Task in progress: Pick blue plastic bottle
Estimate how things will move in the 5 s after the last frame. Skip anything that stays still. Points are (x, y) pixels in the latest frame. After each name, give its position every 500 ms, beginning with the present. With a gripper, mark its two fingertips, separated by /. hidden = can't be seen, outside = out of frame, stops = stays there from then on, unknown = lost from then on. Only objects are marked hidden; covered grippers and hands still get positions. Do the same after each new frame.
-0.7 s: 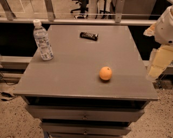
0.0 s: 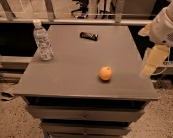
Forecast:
robot gripper: (143, 76)/(139, 33) (114, 71)/(115, 33) (85, 66)/(91, 33) (83, 65)/(89, 32) (72, 62)/(80, 32) (58, 57)/(70, 29) (48, 53)/(62, 28) (39, 51)/(54, 27) (34, 50)/(47, 29) (32, 49)/(42, 32) (34, 46)/(39, 37)

